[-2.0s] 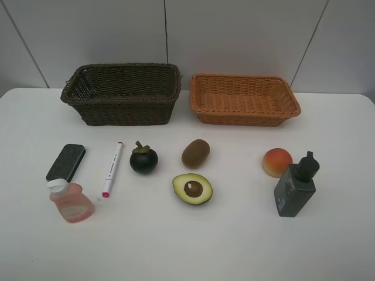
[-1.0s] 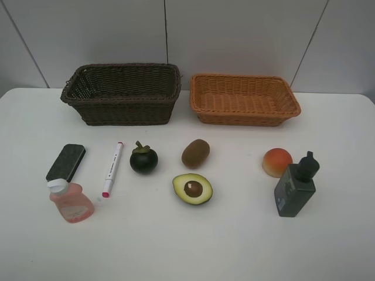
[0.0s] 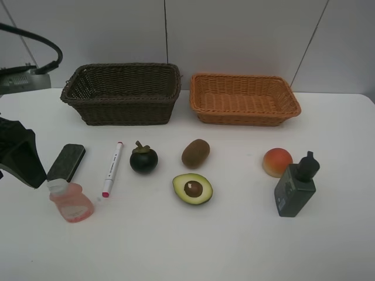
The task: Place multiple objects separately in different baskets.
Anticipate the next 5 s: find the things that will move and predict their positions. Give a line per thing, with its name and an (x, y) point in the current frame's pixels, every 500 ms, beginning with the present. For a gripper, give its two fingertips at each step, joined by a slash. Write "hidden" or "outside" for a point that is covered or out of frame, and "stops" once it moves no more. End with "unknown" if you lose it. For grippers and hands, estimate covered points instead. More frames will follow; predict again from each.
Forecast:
pink bottle with white cap: (71, 202) (71, 202) (71, 202) (71, 202) (71, 202) (71, 202) (71, 202) (70, 202) (69, 199) (76, 170) (85, 91)
left gripper: (0, 179)/(37, 188) (18, 180)/(46, 191) (36, 182)/(55, 195) (50, 186)/(62, 201) (60, 192)/(69, 210) (62, 191)/(76, 208) (64, 192)/(82, 208) (63, 197)/(82, 214) (64, 191)/(80, 203) (72, 163)/(87, 174) (80, 84)/(96, 92)

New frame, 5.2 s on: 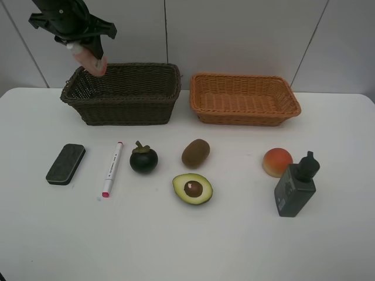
pink bottle with white cap: (88, 60) (99, 83) (96, 92) (90, 95) stops
black and blue board eraser: (66, 164) (66, 164) (66, 164) (66, 164) (66, 164) (66, 164) (66, 164) (69, 144) (72, 125) (85, 102) (111, 74)
left gripper: (84, 53)/(99, 59) (82, 73)/(110, 77) (64, 86)/(100, 88) (36, 108)/(79, 111) (4, 165)/(47, 173) (26, 164)/(67, 168) (42, 163)/(79, 167) (50, 144)/(80, 146) (58, 124)/(82, 124) (73, 101)/(94, 100) (99, 74)/(120, 72)

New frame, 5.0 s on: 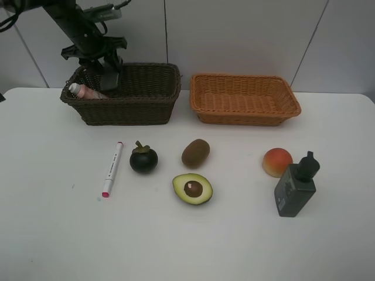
black and blue board eraser: (111, 74) (115, 95) stops
white marker with red ends: (112, 169) (112, 169) (112, 169) (112, 169) (112, 169) (111, 169) (111, 169) (111, 126) (111, 83) (116, 86) (121, 98)
left gripper: (99, 74)/(120, 72) (87, 77)/(116, 73) (72, 106)/(107, 101) (71, 134)/(109, 131) (83, 147)/(116, 146) (96, 152)/(117, 151) (109, 156)/(118, 156) (108, 112)/(117, 112) (108, 67)/(117, 67) (103, 66)/(120, 62) (92, 72)/(121, 65)

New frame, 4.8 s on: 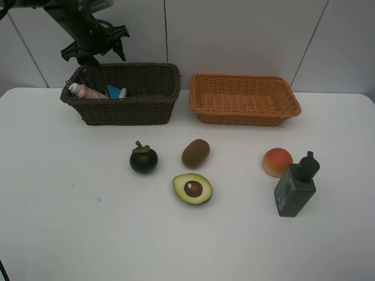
dark mangosteen: (144, 159) (144, 159) (144, 159) (144, 159) (144, 159) (143, 159) (142, 158) (189, 85) (208, 91) (228, 98) (243, 103)
left gripper: (97, 67)/(125, 60) (86, 78)/(116, 73) (104, 93)/(136, 98) (115, 123)/(147, 133) (123, 149)/(152, 160) (127, 166)/(154, 178) (129, 165)/(152, 176) (178, 92)/(204, 97) (178, 80)/(208, 85) (179, 68)/(213, 73) (149, 59)/(189, 65)

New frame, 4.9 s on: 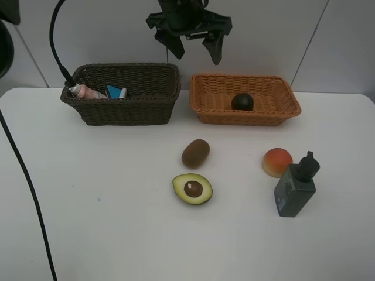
left gripper: (179, 59)/(217, 64) (54, 61)/(99, 67) (0, 120)/(13, 129) outside outside outside outside outside outside outside outside
right gripper: outside outside outside outside outside outside outside outside outside (321, 159)/(372, 164) (299, 167)/(346, 168)

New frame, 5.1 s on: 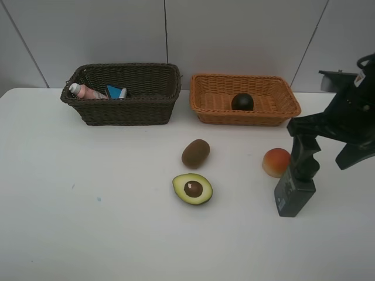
dark green pump bottle: (295, 187) (295, 187) (295, 187) (298, 189) (289, 148) (245, 92) (182, 66) (163, 66) (158, 74) (153, 81) (152, 84)
right gripper: (294, 169)/(340, 169) (283, 177)/(326, 177) (277, 184)/(319, 185) (284, 188)/(311, 188) (277, 146)/(296, 147) (234, 91)/(252, 93) (174, 66)/(188, 69) (177, 73)/(195, 72) (199, 89)/(225, 84) (221, 105)/(254, 96) (258, 147)/(293, 139)

